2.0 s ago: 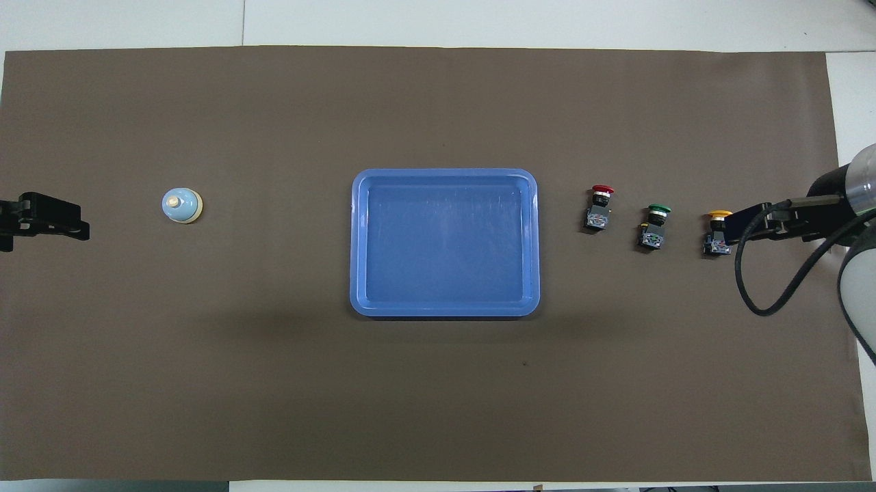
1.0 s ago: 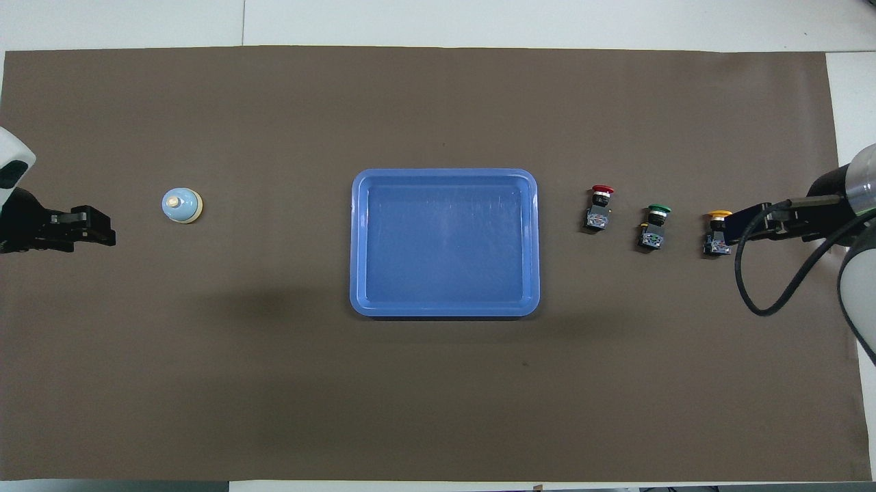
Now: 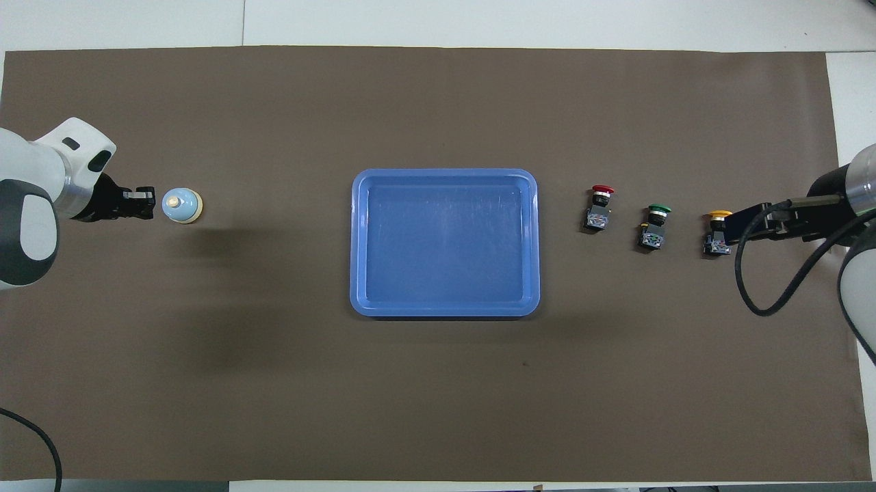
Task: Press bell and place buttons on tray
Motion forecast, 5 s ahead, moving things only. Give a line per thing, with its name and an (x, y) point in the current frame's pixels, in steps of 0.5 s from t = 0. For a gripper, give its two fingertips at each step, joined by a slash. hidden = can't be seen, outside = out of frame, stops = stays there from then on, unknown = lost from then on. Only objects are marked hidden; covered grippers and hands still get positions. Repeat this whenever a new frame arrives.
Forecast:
robot's left gripper: (143, 213)/(143, 213) (157, 204)/(156, 204) (160, 201)/(160, 201) (169, 199)/(169, 199) (113, 184)/(113, 184) (57, 194)/(46, 196) (67, 195)/outside (75, 213)/(6, 229) (76, 218)/(6, 232) (75, 218)/(5, 232) (64, 231)/outside
robot's right gripper: (803, 232)/(730, 236) (803, 232)/(730, 236) (803, 232)/(730, 236) (803, 232)/(730, 236) (803, 232)/(730, 236) (801, 233)/(728, 237) (801, 233)/(728, 238) (798, 234)/(725, 239) (733, 236)/(665, 233) (655, 222)/(599, 214) (626, 220)/(577, 214)

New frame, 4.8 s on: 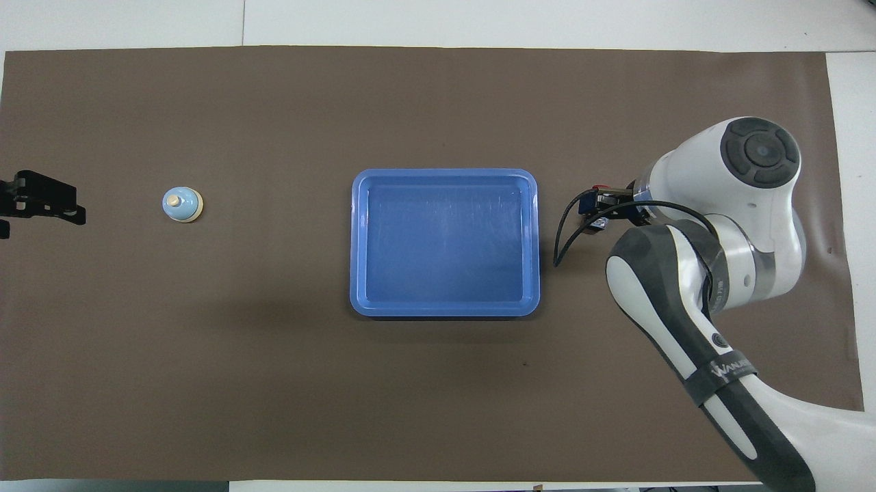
red-capped push button: (598, 208) (598, 208) (598, 208) (597, 207) (596, 205) (580, 188) (524, 189) (482, 221) (483, 229) stops
robot's right gripper: (634, 223)/(583, 216) (621, 217)/(574, 210) (619, 218)/(573, 209) (614, 219)/(576, 211) (604, 217)/(585, 213) (607, 197)/(586, 193) (527, 206)/(505, 200) (493, 229)/(473, 224) (493, 241)/(473, 236) (526, 240)/(479, 226) (637, 218)/(583, 201)

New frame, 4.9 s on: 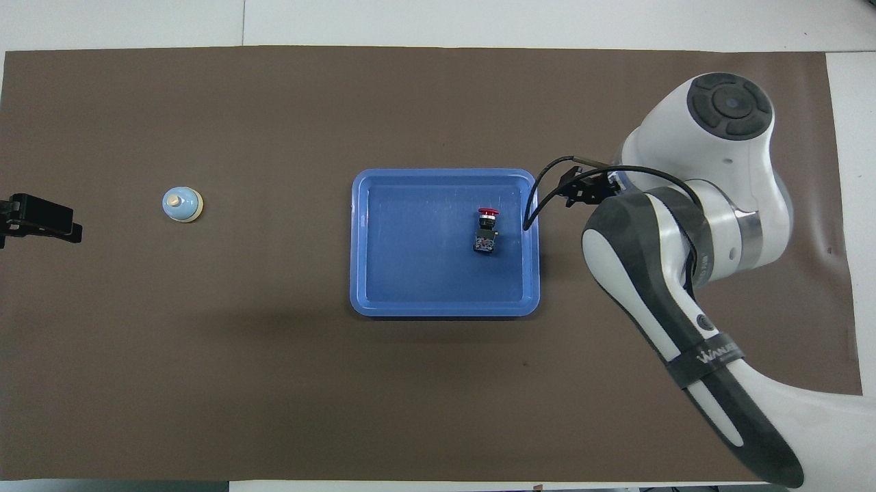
green-capped push button: hidden hidden (654, 227) (654, 227) (648, 221) (583, 216) hidden hidden hidden hidden (446, 249)
robot's right gripper: (626, 220)/(572, 202) (689, 221)/(638, 202) (677, 237)/(631, 220) (661, 240)/(631, 229) (655, 236)/(635, 229) (600, 215)/(578, 210) (487, 246)/(465, 241) (455, 255)/(434, 250) (456, 259)/(435, 253) (477, 256)/(431, 244) (594, 224)/(540, 206)

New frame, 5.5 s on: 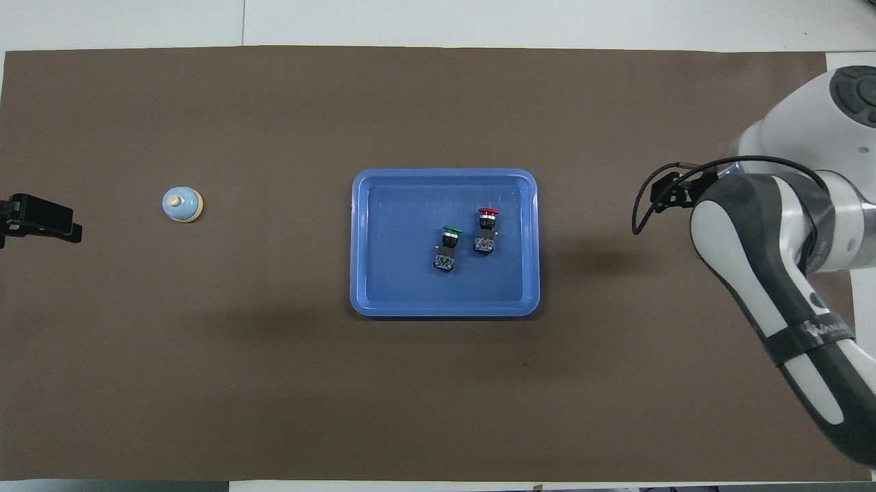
yellow-capped push button: hidden (717, 234) (717, 234) (717, 234) (714, 230) (693, 219) (593, 218) (498, 231) hidden hidden hidden
robot's right gripper: (715, 218)/(658, 207) (747, 231)/(695, 223) (753, 240)/(703, 233) (738, 239)/(695, 233) (724, 239)/(702, 236) (695, 220)/(672, 217) (564, 229)/(541, 224) (469, 243)/(446, 236) (425, 251)/(404, 246) (421, 260)/(401, 256) (446, 261)/(399, 250)

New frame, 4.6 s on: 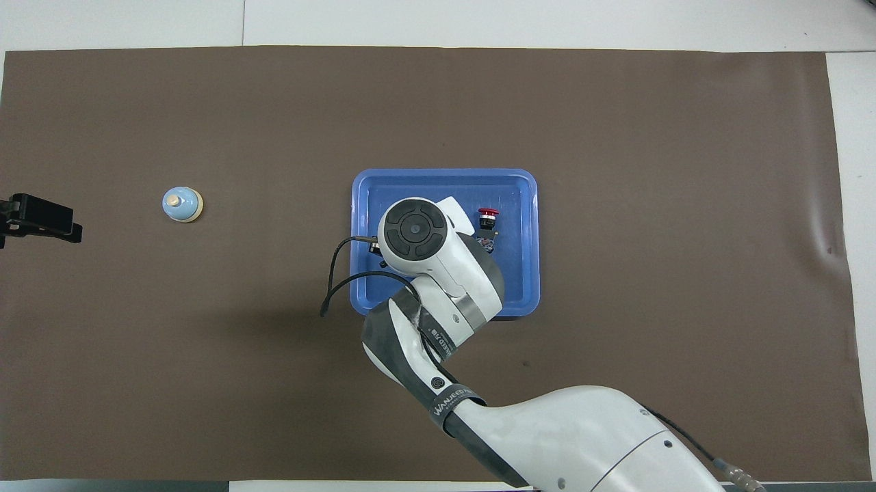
robot's left gripper: (66, 236)/outside (66, 236)/outside (66, 236)/outside (71, 235)/outside (97, 208)/(29, 213) (143, 201)/(102, 204) (138, 206)/(137, 206) (150, 196)/(149, 196) (163, 195)/(163, 195) stops
robot's right gripper: (421, 260)/(401, 256) (449, 259)/(402, 247) (523, 222)/(470, 203) (618, 207)/(559, 196) (752, 200)/(686, 199) (858, 246)/(783, 249) outside/(797, 247) stops

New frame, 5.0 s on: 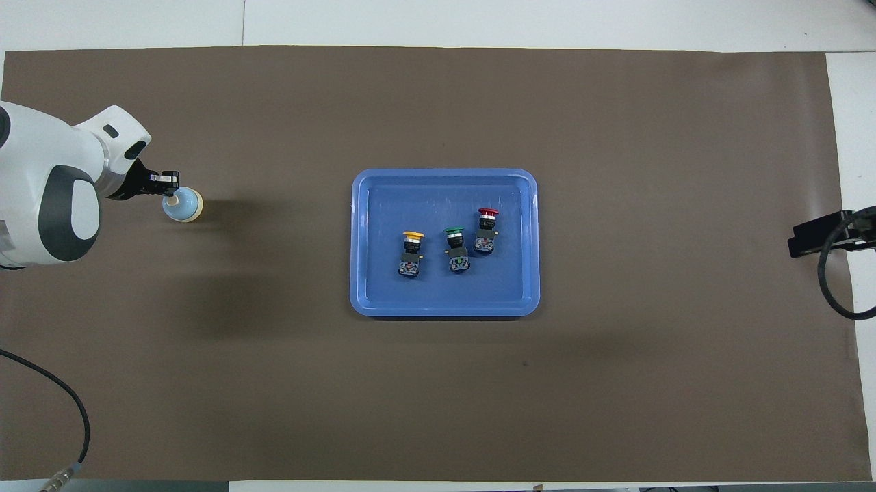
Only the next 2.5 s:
robot's left gripper: (165, 190)/(164, 190) (166, 188)/(166, 188) (137, 165)/(137, 165) (81, 156)/(49, 158) (51, 194)/outside (67, 205)/outside

